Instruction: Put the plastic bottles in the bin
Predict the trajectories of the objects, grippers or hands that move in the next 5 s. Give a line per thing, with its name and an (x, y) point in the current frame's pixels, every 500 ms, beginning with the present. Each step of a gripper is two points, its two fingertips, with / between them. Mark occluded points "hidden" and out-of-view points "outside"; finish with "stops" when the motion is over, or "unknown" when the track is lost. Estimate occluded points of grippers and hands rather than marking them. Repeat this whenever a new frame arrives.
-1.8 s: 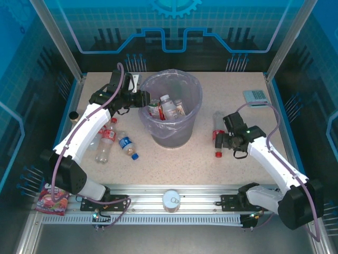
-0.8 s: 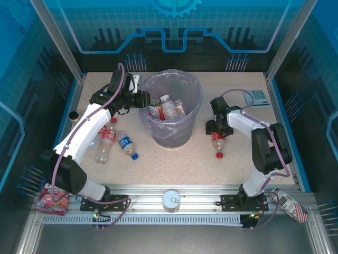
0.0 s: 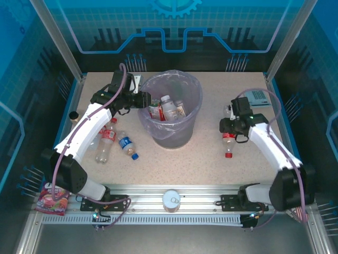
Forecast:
gray bin with plastic liner: (171, 108) (171, 108) (171, 109) (171, 109) (171, 110) (171, 110) (174, 110) (180, 112) (202, 117) (215, 120) (215, 120)
clear bottle with red cap and label: (229, 130) (242, 107) (193, 76) (161, 90) (162, 104) (161, 108) (165, 110) (173, 112) (195, 117) (208, 119) (208, 119)
robot's left gripper: (142, 100)/(149, 100) (142, 100)/(149, 100) (143, 100)/(150, 100) (143, 100)/(150, 100) (143, 100)/(150, 100) (143, 100)/(150, 100) (143, 100)/(150, 100) (153, 100)/(160, 101) (182, 101)/(189, 102) (187, 103)/(199, 107) (186, 97)/(203, 105)
robot's right gripper: (223, 127)/(234, 128) (236, 104)/(247, 104) (187, 76)/(196, 72) (155, 90)/(163, 86) (156, 106)/(164, 103) (155, 108)/(168, 103) (164, 87)/(180, 81) (217, 93)/(235, 94) (227, 102)/(244, 105) (230, 106)/(246, 111) (230, 108)/(246, 112)

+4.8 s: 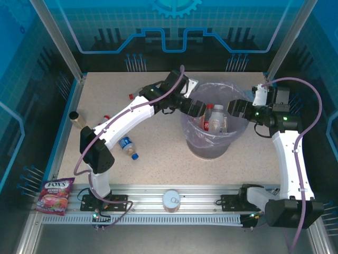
gray bin with plastic liner: (215, 120) (215, 120) (216, 120) (216, 120) (216, 120) (216, 120) (215, 120) (211, 119) (208, 119) stops
clear bottle with red cap and label: (208, 119) (208, 119) (208, 119) (208, 119) (208, 119) (208, 119) (208, 119) (204, 119) (202, 118) stops
clear cola bottle with red label: (151, 91) (151, 91) (151, 91) (151, 91) (152, 92) (153, 95) (152, 92) (157, 79) (178, 79) (205, 90) (216, 96)
robot's left gripper: (186, 103)/(202, 110) (164, 78)/(181, 84) (137, 78)/(152, 78) (143, 80)/(156, 81) (142, 90)/(155, 92) (143, 101)/(154, 103) (143, 100)/(152, 102) (141, 89)/(151, 90) (173, 88)/(181, 94) (200, 101)/(207, 107) (206, 108)/(214, 112)
robot's right gripper: (230, 107)/(246, 111) (230, 108)/(246, 112) (231, 110)/(247, 114) (232, 112)/(248, 116) (232, 112)/(249, 117) (232, 112)/(248, 116) (231, 115)/(245, 119) (228, 115)/(242, 119) (221, 116)/(235, 120) stops

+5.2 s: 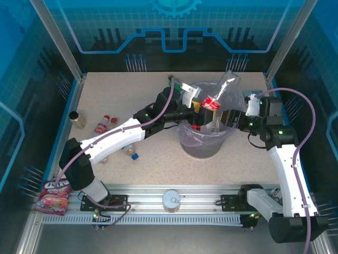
clear cola bottle with red label: (217, 98) (202, 122) stops
green bottle with yellow cap: (176, 87) (176, 87) (176, 87) (176, 87) (176, 87) (176, 87) (176, 87) (173, 87) (167, 84) (161, 80) (168, 79)
robot's left gripper: (204, 107)/(215, 113) (205, 100)/(218, 107) (206, 104)/(218, 111) (172, 72)/(190, 75) (154, 71)/(169, 65) (164, 90)/(178, 84) (167, 92)/(179, 87) (167, 94)/(177, 90) (164, 96)/(172, 92) (160, 90)/(168, 86) (150, 78)/(159, 77)
robot's right gripper: (223, 116)/(236, 120) (226, 111)/(241, 114) (231, 110)/(247, 114) (230, 110)/(245, 113) (229, 110)/(244, 114) (230, 113)/(246, 117) (229, 117)/(245, 121) (230, 117)/(245, 121) (229, 116)/(243, 120) (229, 116)/(241, 120) (230, 114)/(238, 118)

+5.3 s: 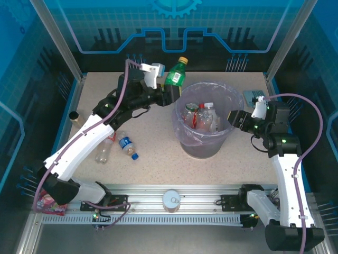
green bottle with yellow cap: (175, 78) (189, 86) (196, 94) (201, 96) (207, 114) (205, 115) (204, 114) stops
robot's left gripper: (170, 88)/(180, 89) (197, 105)/(206, 112) (186, 97)/(194, 105) (191, 99)/(199, 107) (191, 97)/(201, 108) (189, 95)/(200, 104) (144, 97)/(161, 101) (104, 133)/(121, 126) (114, 145)/(128, 136) (121, 148)/(133, 140) (127, 146)/(136, 140)

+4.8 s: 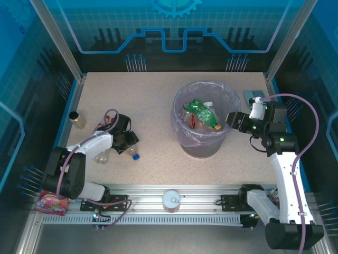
gray bin with plastic liner: (205, 119) (202, 119) (194, 120) stops
clear bottle with red cap and label: (196, 119) (193, 119) (185, 120) (185, 120) (185, 120) hidden hidden (185, 120) stops
clear cola bottle with red label: (200, 121) (198, 121) (190, 122) (190, 122) (190, 122) (187, 123) stops
green bottle with yellow cap: (203, 114) (200, 114) (193, 116) (193, 116) (193, 117) (193, 118) stops
small bottle with blue cap and label: (129, 145) (133, 137) (129, 95) (163, 98) (198, 102) (212, 111) (211, 122) stops
large clear bottle with red cap: (107, 141) (107, 141) (107, 141) (107, 141) (107, 141) (107, 141) (107, 141) (107, 141) (109, 142) (113, 143) (118, 145)
robot's left gripper: (125, 148)/(135, 142) (129, 139)/(137, 133) (126, 98)/(134, 93) (183, 84)/(191, 83) (206, 99)/(213, 98) (207, 106)/(219, 105) (204, 104)/(219, 103) (155, 89)/(170, 86) (107, 124)/(121, 118) (103, 132)/(120, 125) (112, 140)/(128, 135)
robot's right gripper: (227, 116)/(236, 119) (225, 117)/(232, 119) (214, 118)/(226, 120) (229, 106)/(241, 108) (226, 110)/(232, 111) stops

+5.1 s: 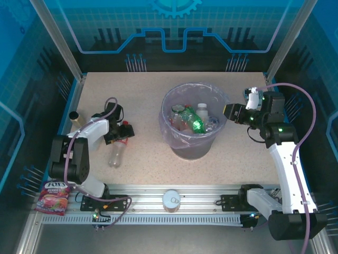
large clear bottle with red cap: (119, 145) (131, 124) (143, 102) (155, 81) (178, 82) (185, 94) (190, 98) (194, 102) (197, 106) (196, 110) (196, 110)
robot's left gripper: (114, 141)/(130, 136) (119, 142)/(130, 139) (124, 106)/(134, 101) (152, 69)/(161, 70) (180, 66)/(190, 73) (189, 82)/(197, 90) (191, 85)/(203, 101) (205, 81)/(214, 90) (212, 93)/(217, 98) (210, 97)/(214, 101) (205, 93)/(213, 101)

